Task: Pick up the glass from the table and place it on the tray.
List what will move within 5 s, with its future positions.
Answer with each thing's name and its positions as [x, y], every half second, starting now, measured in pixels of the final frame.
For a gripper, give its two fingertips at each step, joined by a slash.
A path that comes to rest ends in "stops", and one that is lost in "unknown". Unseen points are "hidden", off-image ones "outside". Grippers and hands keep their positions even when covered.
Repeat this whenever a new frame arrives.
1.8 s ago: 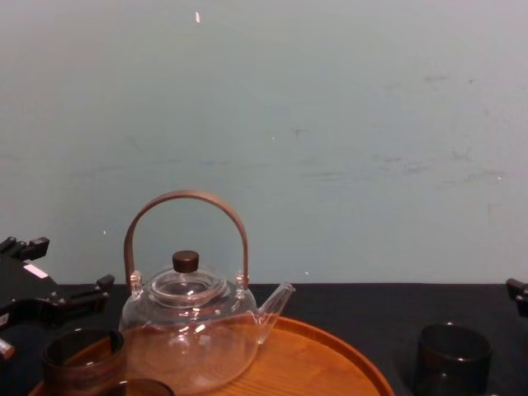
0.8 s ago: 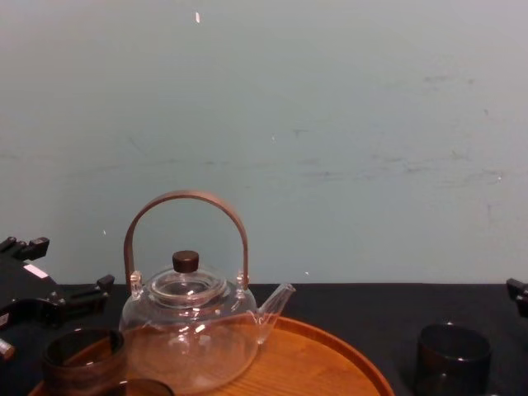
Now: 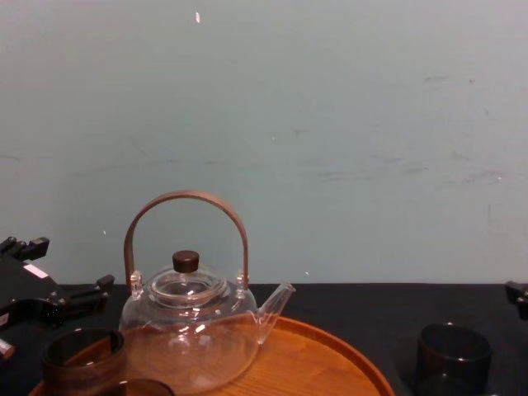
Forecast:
smoky glass cup: [453, 391] [453, 391] [453, 391] [453, 391] [453, 391] [453, 391] [453, 391] [453, 391] [453, 391] [454, 391] [458, 381]
right gripper: [526, 271]/[509, 289] outside outside outside outside outside outside outside outside outside [482, 363]/[456, 390]

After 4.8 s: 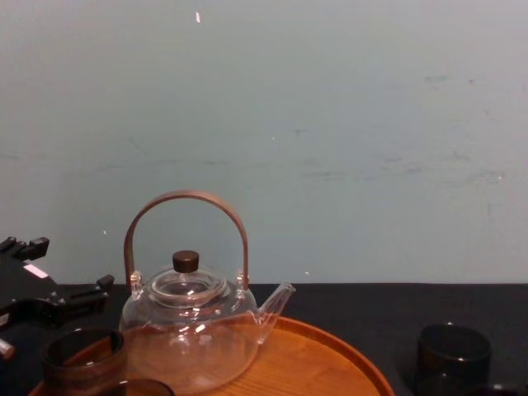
smoky glass cup: [455, 390] [463, 370] [380, 342] [315, 353] [293, 376] [289, 385] [285, 392] stops
right gripper: [487, 391]/[460, 394] [477, 332]/[451, 384] [388, 297]/[360, 346] [326, 312]/[294, 363] [301, 351]/[274, 394] [296, 375]/[269, 394] [292, 394]/[266, 394] [293, 394]/[266, 394] [304, 393]/[277, 394] [330, 394]/[304, 394] [408, 384]/[385, 394]

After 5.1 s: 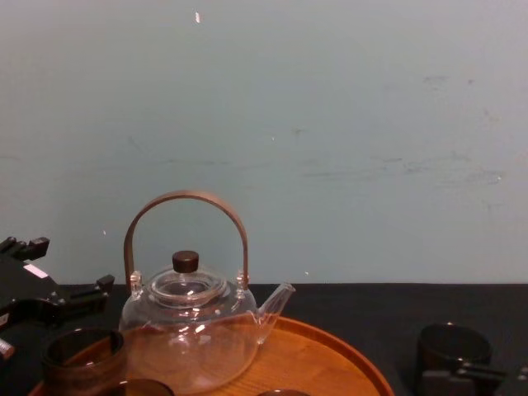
smoky glass cup: [453, 365] [453, 365] [453, 365] [452, 365] [451, 365] [451, 364] [452, 364] [453, 363] [453, 363] [452, 331] [414, 295]
right gripper: [426, 382]/[404, 394] [481, 378]/[465, 394] [514, 357]/[490, 385] [513, 339]/[481, 378] [488, 339]/[453, 379] [473, 340]/[434, 379] [470, 341]/[428, 375] [467, 342]/[423, 372] [466, 342]/[422, 371] [465, 309]/[426, 337] [429, 271]/[391, 301]

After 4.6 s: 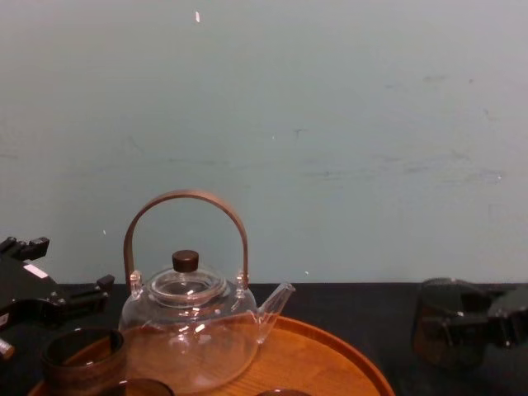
smoky glass cup: [451, 323] [405, 288] [365, 297] [327, 317] [319, 340] [318, 357] [318, 365] stops
right gripper: [464, 301]/[427, 328] [420, 264]/[383, 294] [380, 272]/[343, 304] [342, 292]/[305, 324] [334, 314]/[295, 349] [332, 334]/[293, 370] [332, 342]/[291, 379] [334, 343]/[291, 385] [335, 343]/[292, 384] [365, 341]/[323, 382] [417, 335]/[381, 381]

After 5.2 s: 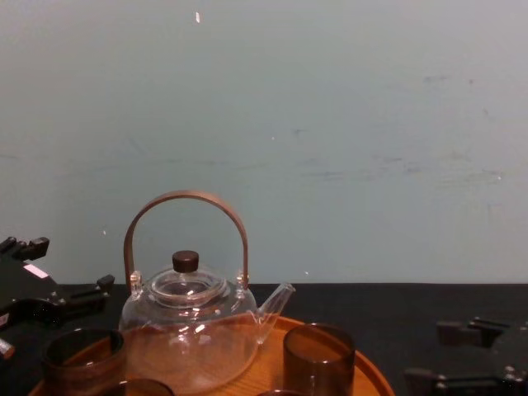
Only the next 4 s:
right gripper: [441, 332]/[409, 380] [507, 286]/[463, 323] [514, 286]/[474, 323] [522, 285]/[484, 322] [526, 285]/[491, 322] stops

